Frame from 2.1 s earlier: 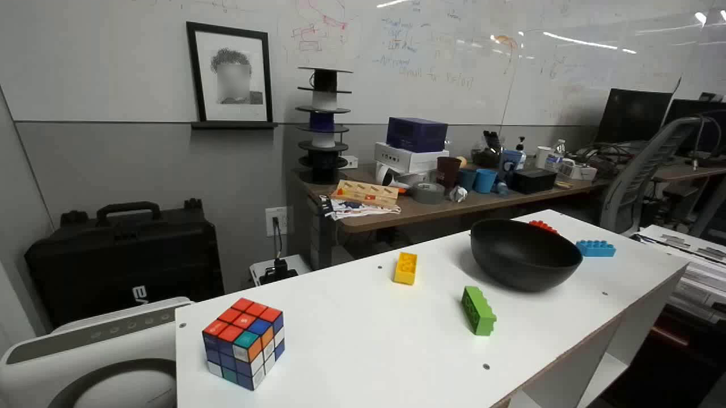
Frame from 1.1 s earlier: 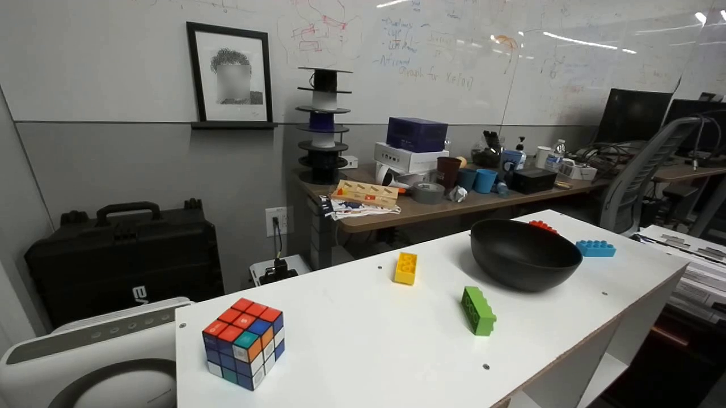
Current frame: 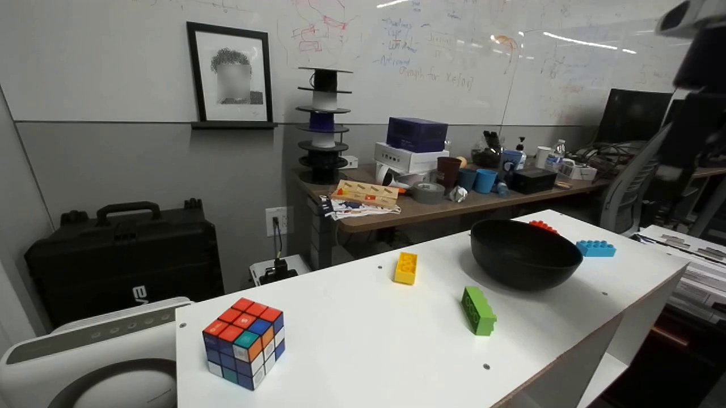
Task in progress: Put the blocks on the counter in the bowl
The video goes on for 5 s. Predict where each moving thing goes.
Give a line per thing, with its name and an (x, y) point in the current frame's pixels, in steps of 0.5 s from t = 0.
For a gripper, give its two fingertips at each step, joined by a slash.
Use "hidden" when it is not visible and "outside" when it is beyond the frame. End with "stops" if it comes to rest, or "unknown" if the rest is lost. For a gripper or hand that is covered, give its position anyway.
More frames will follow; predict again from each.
green toy block: (479, 311) (479, 311) (479, 311) (479, 311) (480, 312) (489, 300) (511, 258) (535, 245) (530, 245) (515, 242) (520, 260)
gripper: (670, 191)/(659, 201) (567, 253)/(534, 265) (539, 275)/(498, 290) (514, 299)/(475, 318) (500, 316)/(478, 329) (498, 324)/(488, 332) (529, 258)/(518, 263) (565, 229)/(553, 230) (538, 264)/(527, 266) (531, 243)/(514, 248) (567, 224)/(538, 236)

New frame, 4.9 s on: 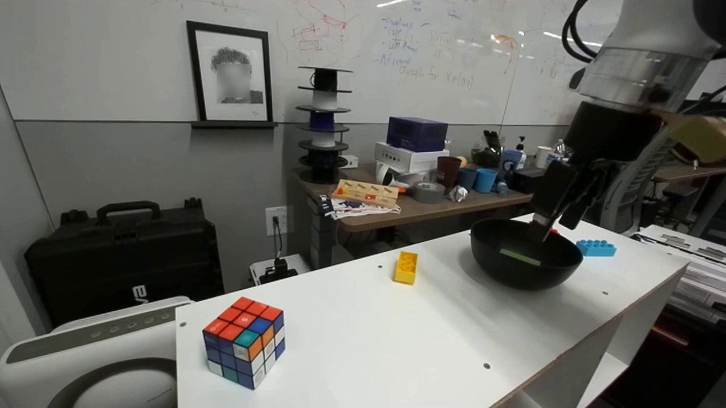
yellow toy block: (405, 267) (405, 267) (405, 267) (405, 267) (406, 268) (416, 270) (424, 255) (466, 207) (526, 188) (539, 227) (520, 250)
gripper: (564, 227)/(536, 239) (546, 218)/(511, 227) (494, 245)/(447, 246) (445, 262)/(398, 263) (431, 261)/(391, 261) (416, 266)/(399, 267) (418, 262)/(402, 263) (454, 200)/(437, 201) (527, 178)/(512, 178) (530, 228)/(516, 230) (542, 210)/(512, 215)

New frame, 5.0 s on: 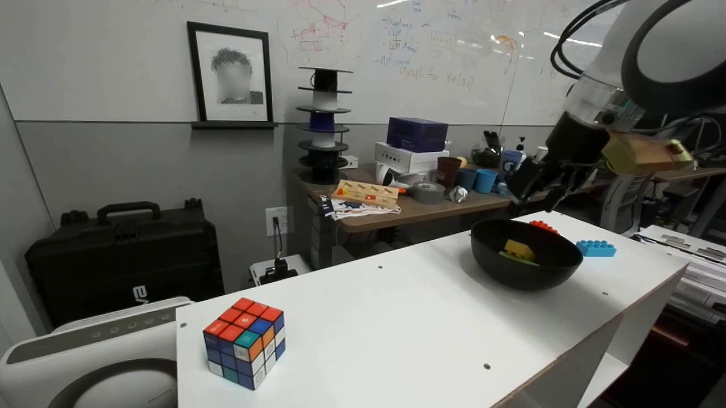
red toy block: (543, 229) (543, 229) (543, 229) (543, 229) (543, 229) (543, 229) (543, 229) (544, 229) (545, 229) (565, 214) (570, 219)
gripper: (542, 210)/(512, 215) (600, 191)/(574, 190) (642, 202)/(617, 198) (593, 200)/(563, 195) (573, 212)/(541, 211) (574, 217)/(542, 216) (568, 236)/(538, 235) (555, 237)/(541, 237) (552, 236)/(541, 237) (572, 221)/(560, 222) (592, 228)/(582, 230)

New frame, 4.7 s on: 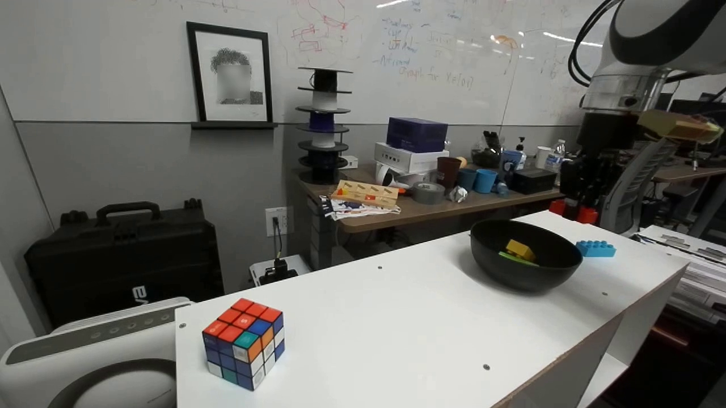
red toy block: (574, 211) (568, 222) (553, 237) (537, 252) (530, 258) stops
blue toy block: (594, 248) (594, 248) (594, 248) (594, 248) (594, 248) (594, 248) (594, 248) (594, 248) (594, 248) (593, 246) (588, 233)
gripper: (582, 218)/(571, 219) (579, 230)/(570, 233) (556, 226)/(544, 232) (587, 205)/(567, 213) (677, 197)/(686, 204) (680, 202)/(704, 217) (630, 218)/(659, 236) (606, 224)/(632, 244) (590, 236)/(615, 256) (590, 244)/(604, 255) (594, 237)/(602, 245)

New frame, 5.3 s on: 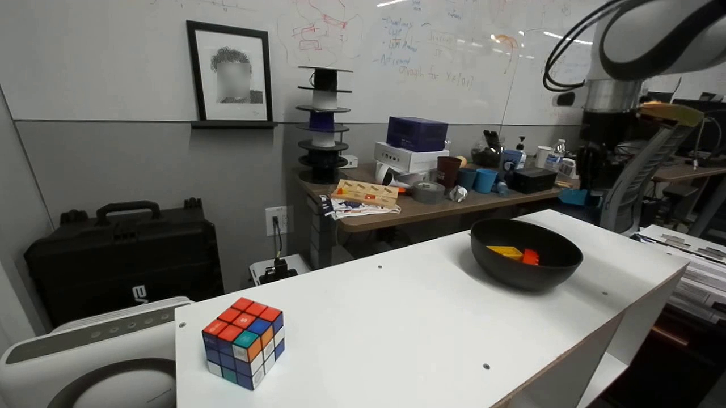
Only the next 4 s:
blue toy block: (580, 197) (574, 204) (570, 237) (554, 242) (535, 244) (517, 245) stops
gripper: (585, 200)/(592, 206) (579, 203)/(588, 209) (580, 244)/(591, 251) (545, 234)/(557, 245) (544, 201)/(569, 226) (562, 206)/(585, 233) (599, 187)/(600, 202) (650, 133)/(624, 132) (683, 112)/(646, 106)

